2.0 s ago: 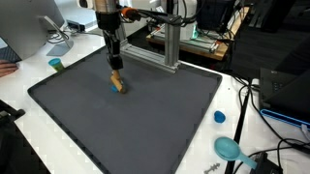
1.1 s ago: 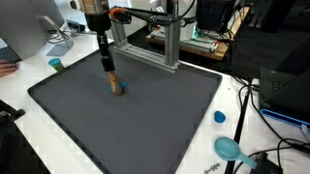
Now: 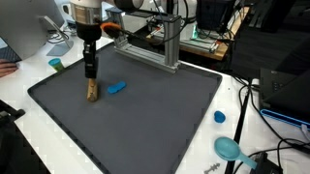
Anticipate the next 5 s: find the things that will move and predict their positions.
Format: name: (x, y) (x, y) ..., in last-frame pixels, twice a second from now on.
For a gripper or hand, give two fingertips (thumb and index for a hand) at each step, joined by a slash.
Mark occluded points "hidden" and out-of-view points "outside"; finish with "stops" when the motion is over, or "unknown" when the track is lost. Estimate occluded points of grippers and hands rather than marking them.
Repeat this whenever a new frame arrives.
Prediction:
wooden dough roller: (92, 83) (75, 78) (77, 73) (94, 70) (98, 70) (96, 68) (94, 65) (94, 64) (96, 64) (103, 55) (108, 51)
human hand: (10, 61)/(17, 65) (10, 61)/(17, 65) (10, 61)/(17, 65) outside outside (6, 58)/(12, 53) (7, 58)/(13, 54) (7, 59)/(14, 55) (8, 59)/(14, 55) (7, 58)/(13, 54) (4, 59)/(10, 56)
gripper: (93, 65)/(92, 70) (75, 60)/(74, 65) (67, 45)/(72, 48) (85, 50)/(95, 52) (88, 50)/(98, 51) (83, 49)/(95, 48) (79, 47)/(91, 44) (81, 46)/(92, 43) (81, 48)/(93, 46) (93, 38)/(103, 36) (100, 33)/(109, 31)

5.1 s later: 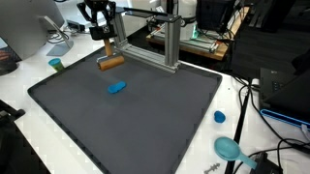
wooden dough roller: (108, 51) (112, 51) (115, 56) (117, 61) (117, 67) (114, 71) (113, 73) (114, 74) (114, 75) (113, 75) (114, 77)
human hand: (3, 59)/(9, 56) (2, 59)/(6, 57) (2, 59)/(7, 57) (3, 59)/(9, 57) (3, 59)/(10, 57) (2, 59)/(6, 56) (1, 69)/(7, 64) (6, 72)/(11, 66) (4, 72)/(9, 66) (1, 71)/(7, 65) (1, 71)/(7, 65)
gripper: (99, 33)/(109, 31) (104, 34)/(114, 32) (114, 44)/(124, 40) (109, 46)/(119, 43) (107, 51)/(117, 48) (103, 56)/(113, 53) (103, 59)/(113, 56) (104, 61)/(114, 58) (104, 62)/(114, 58) (103, 63)/(112, 60) (103, 64)/(113, 60)

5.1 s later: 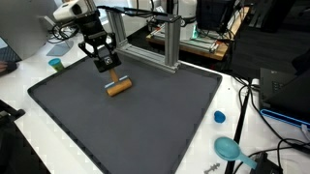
wooden dough roller: (114, 77) (103, 74) (104, 61) (107, 61) (115, 54) (115, 59) (113, 66) (116, 73) (117, 76) (117, 78) (116, 79)
gripper: (104, 65)/(113, 61) (94, 60)/(104, 57) (89, 42)/(100, 39) (100, 47)/(111, 45) (104, 38)/(115, 35) (107, 43)/(118, 40) (102, 54)/(114, 51) (106, 62)/(118, 59) (107, 66)/(118, 63) (108, 69)/(119, 67) (108, 72)/(119, 69)

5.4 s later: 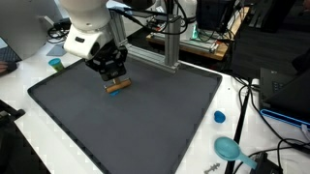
wooden dough roller: (116, 80) (115, 80) (115, 80) (115, 80) (113, 78) (110, 74) (106, 59) (115, 29) (122, 22) (125, 23) (133, 23)
gripper: (107, 73)/(118, 69) (107, 74)/(118, 70) (108, 74)/(118, 70) (108, 74)/(118, 70) (107, 73)/(118, 70) (103, 69)/(112, 66) (91, 46)/(103, 44) (98, 10)/(109, 6) (106, 3)/outside (111, 0)/outside outside

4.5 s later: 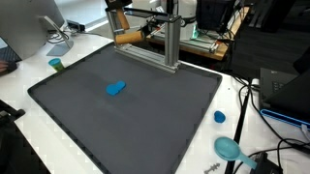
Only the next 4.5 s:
wooden dough roller: (124, 23) (132, 23) (140, 22) (148, 22) (151, 24) (154, 25) stops
gripper: (110, 1)/outside outside outside (138, 5)/(146, 4) (141, 8)/(149, 8) (145, 5)/(153, 4) (144, 0)/outside outside stops

